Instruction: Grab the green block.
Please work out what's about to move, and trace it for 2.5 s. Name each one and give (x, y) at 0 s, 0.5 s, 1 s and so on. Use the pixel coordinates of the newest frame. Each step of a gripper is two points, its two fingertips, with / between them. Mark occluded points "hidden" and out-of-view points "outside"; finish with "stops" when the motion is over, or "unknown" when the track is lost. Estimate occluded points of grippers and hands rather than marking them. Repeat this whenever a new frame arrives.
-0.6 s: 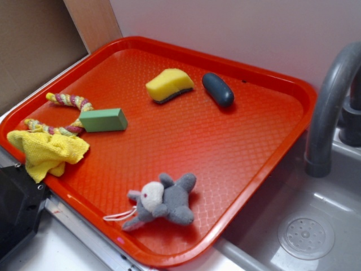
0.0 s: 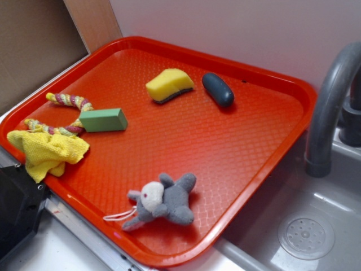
robot's right gripper: outside (55, 30)/(48, 51) (86, 38)/(76, 62) (102, 63)/(90, 87) (112, 92)/(99, 119) (110, 112)/(103, 134)

